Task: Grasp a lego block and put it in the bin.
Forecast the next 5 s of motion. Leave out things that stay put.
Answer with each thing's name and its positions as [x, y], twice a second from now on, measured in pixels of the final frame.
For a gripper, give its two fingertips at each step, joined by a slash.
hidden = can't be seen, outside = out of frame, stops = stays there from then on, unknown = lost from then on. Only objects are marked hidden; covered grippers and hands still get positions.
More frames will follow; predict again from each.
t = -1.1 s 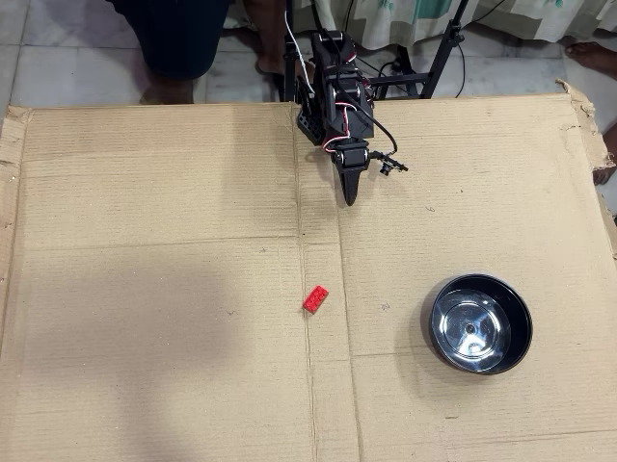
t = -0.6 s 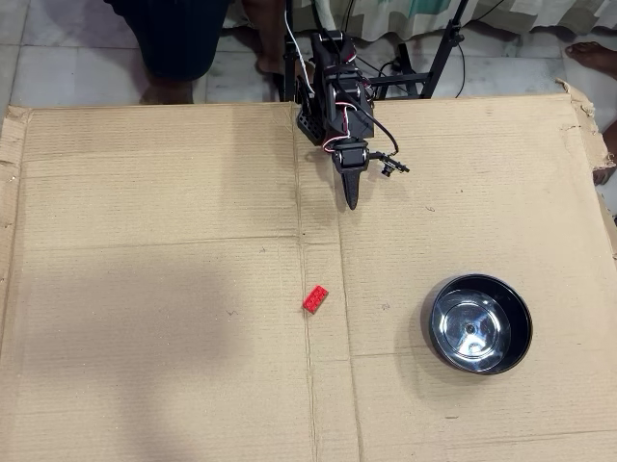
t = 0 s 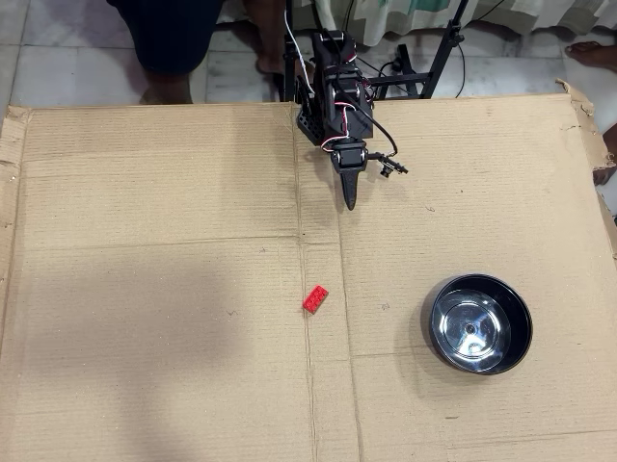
red lego block: [315, 299] [315, 299] [315, 299] [315, 299] [315, 299] [315, 299] [315, 299] [330, 303] [344, 307] hidden hidden
gripper: [348, 208]/[350, 211] [341, 202]/[340, 204] [349, 223]/[312, 231] [343, 270]/[302, 264] [332, 286]/[299, 269] [333, 305]/[300, 288] [334, 312]/[302, 296] [330, 312]/[322, 307] [371, 313]/[361, 311] [456, 286]/[445, 287] [494, 266]/[483, 269]

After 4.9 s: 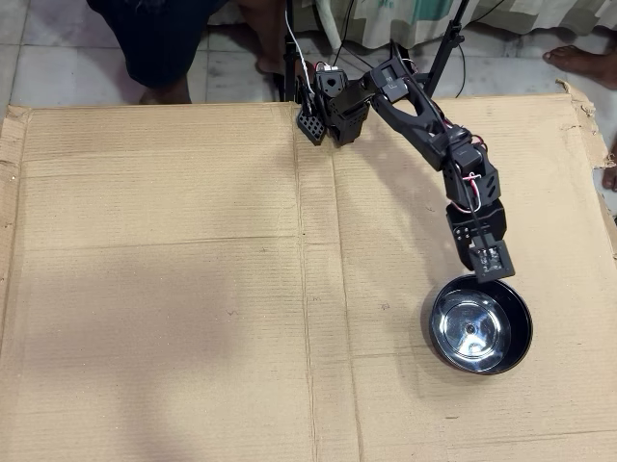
red lego block: hidden [507, 295] [475, 330] [478, 332] [486, 328] stops
gripper: [489, 265]/[478, 268] [516, 294]/[505, 298] [499, 315]/[468, 326] [474, 288]/[429, 299] [413, 240]/[366, 249] [377, 237]/[332, 244] [365, 222]/[323, 228] [362, 216]/[321, 221] [356, 215]/[351, 216] [351, 211]/[351, 211] [349, 207]/[349, 207]

